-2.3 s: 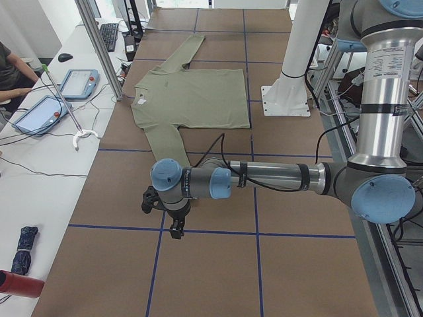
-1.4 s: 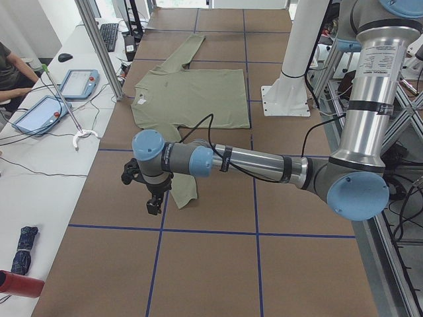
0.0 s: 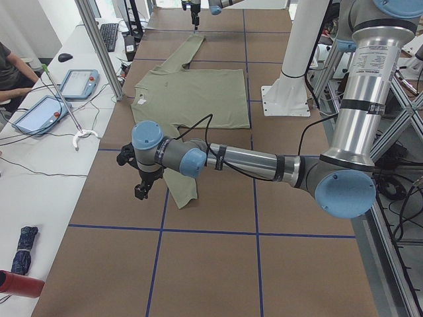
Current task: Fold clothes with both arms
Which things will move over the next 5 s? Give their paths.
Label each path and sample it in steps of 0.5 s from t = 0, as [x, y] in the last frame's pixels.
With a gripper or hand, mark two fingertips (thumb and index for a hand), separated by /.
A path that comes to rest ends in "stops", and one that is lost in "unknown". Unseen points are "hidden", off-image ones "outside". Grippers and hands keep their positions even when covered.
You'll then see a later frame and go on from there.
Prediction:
robot's right gripper: [197, 31]/[194, 26] [199, 37]/[196, 32] [200, 39]/[197, 33] [200, 39]/[197, 34] [200, 39]/[198, 36] [199, 38]/[199, 37] [197, 36]/[196, 36] [186, 30]/[186, 30] [177, 37]/[176, 37] [170, 52]/[170, 51] [168, 70]/[168, 70]

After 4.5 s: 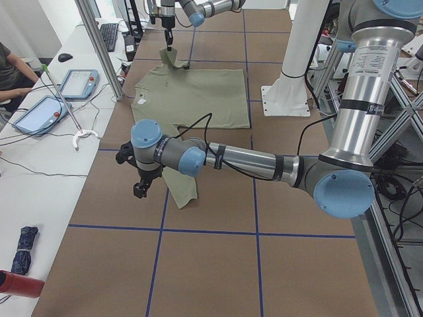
hand on the left: [33, 89]/[36, 90] [33, 89]/[36, 90] [33, 88]/[36, 90] [33, 88]/[36, 90] [32, 88]/[36, 90] [18, 88]/[20, 91] [2, 89]/[3, 93] [2, 92]/[4, 98] [3, 92]/[4, 99] [4, 91]/[5, 97] [5, 89]/[6, 94]
hand on the right: [35, 82]/[40, 83] [35, 82]/[40, 83] [35, 82]/[39, 83] [33, 82]/[38, 83] [32, 83]/[37, 83] [30, 85]/[35, 86] [27, 88]/[32, 90] [27, 89]/[31, 90] [28, 88]/[33, 87] stops
robot's left gripper: [144, 195]/[159, 177] [145, 197]/[159, 179] [146, 198]/[160, 180] [145, 198]/[159, 180] [145, 198]/[159, 179] [145, 197]/[158, 179] [145, 197]/[158, 178] [150, 196]/[159, 176] [167, 200]/[171, 180] [177, 199]/[176, 180] [190, 202]/[185, 185]
robot's right gripper: [169, 53]/[169, 52] [169, 71]/[168, 71] [178, 87]/[178, 86] [184, 94]/[184, 94] [184, 97]/[184, 96] [186, 102]/[184, 100] [191, 106]/[187, 99] [190, 94]/[189, 86] [193, 64]/[193, 57] [192, 40]/[192, 32] [196, 28]/[194, 22]

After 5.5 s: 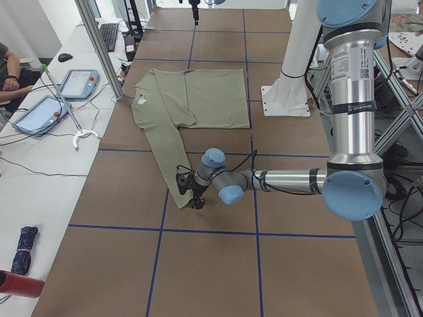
olive green long-sleeve shirt: [186, 111] [186, 111] [186, 111] [186, 110] [186, 110] [186, 108] [187, 104] [189, 100] stops
hand on the left: [5, 87]/[7, 91] [5, 88]/[13, 92] [7, 88]/[15, 92] [10, 88]/[17, 91] [13, 88]/[20, 91] [16, 88]/[23, 91] stops
robot's left gripper: [193, 207]/[188, 190] [192, 207]/[187, 190] [191, 206]/[187, 191] [188, 199]/[188, 197] [189, 187]/[189, 187] [176, 153]/[176, 153] [162, 115]/[162, 115] [160, 71]/[160, 70] [182, 57]/[181, 56] [186, 60]/[186, 59] [200, 62]/[197, 56]
robot's right gripper: [197, 26]/[195, 20] [197, 26]/[195, 19] [197, 25]/[195, 18] [197, 25]/[195, 18] [197, 24]/[196, 18] [199, 23]/[198, 16] [202, 22]/[201, 15] stops

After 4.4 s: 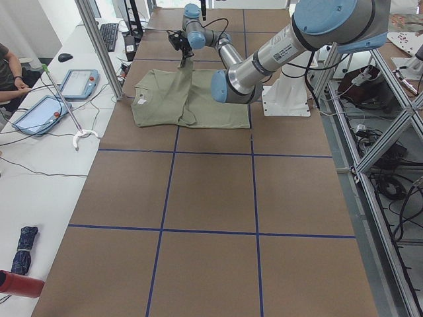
robot's left gripper: [185, 59]/[184, 59] [198, 60]/[196, 57] [200, 68]/[195, 56] [195, 81]/[192, 69] [199, 96]/[199, 82] [205, 102]/[205, 88] stops
robot's right gripper: [205, 22]/[204, 15] [204, 21]/[203, 15] [204, 21]/[203, 15] [204, 26]/[204, 20] [214, 45]/[215, 39] [231, 61]/[232, 55] [238, 69]/[238, 62] [240, 73]/[240, 66] [240, 75]/[240, 68] stops

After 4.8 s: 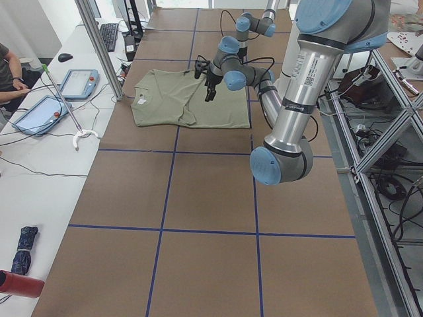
hand on the left: [17, 88]/[24, 91] [17, 88]/[24, 91] [17, 88]/[24, 91] [17, 88]/[24, 91] [17, 88]/[23, 91] [16, 88]/[22, 91] [13, 87]/[18, 91] [6, 88]/[10, 92] [10, 88]/[15, 91] [13, 88]/[18, 91] [13, 88]/[19, 91]
robot's left gripper: [206, 101]/[206, 87] [206, 101]/[206, 87] [206, 102]/[206, 88] [218, 111]/[216, 98] [239, 120]/[235, 108] [243, 126]/[238, 115] [244, 127]/[240, 118] [247, 129]/[243, 121] [247, 128]/[245, 123] [247, 126]/[247, 125] [250, 116]/[250, 116]
robot's right gripper: [240, 74]/[240, 71] [240, 74]/[240, 71] [240, 72]/[240, 71] [240, 69]/[240, 69] [239, 68]/[239, 68] [239, 68]/[239, 68] [239, 68]/[239, 68] [239, 68]/[239, 67] [239, 67]/[239, 67] stops

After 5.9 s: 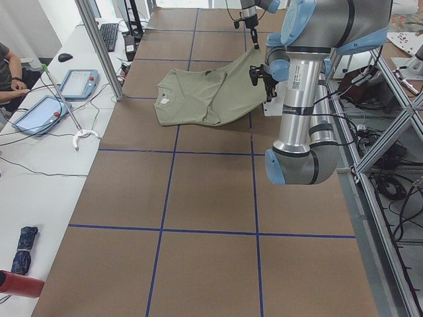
olive green long-sleeve shirt: [211, 93] [203, 95] [196, 96] [192, 96] [189, 96] [188, 96] stops
hand on the left: [15, 88]/[20, 91] [11, 89]/[17, 92] [10, 89]/[15, 92] [11, 89]/[16, 91] [15, 88]/[21, 91] [17, 88]/[23, 91] [17, 88]/[23, 91] [17, 88]/[23, 91] [15, 88]/[22, 91] [10, 89]/[17, 91] [5, 89]/[12, 91]
robot's left gripper: [268, 102]/[268, 102] [254, 96]/[253, 95] [219, 95]/[219, 94] [195, 101]/[195, 100] [178, 106]/[178, 106] [168, 122]/[168, 121] [164, 124]/[164, 123] [160, 121]/[160, 121] [159, 120]/[159, 120] [159, 119]/[159, 118] [158, 122]/[158, 112]
robot's right gripper: [257, 50]/[257, 50] [241, 48]/[241, 48] [217, 48]/[217, 48] [193, 50]/[193, 50] [178, 57]/[178, 57] [174, 63]/[175, 62] [173, 63]/[174, 63] [172, 63]/[172, 63] [171, 63]/[171, 63] [170, 63]/[171, 63] [169, 65]/[174, 61]

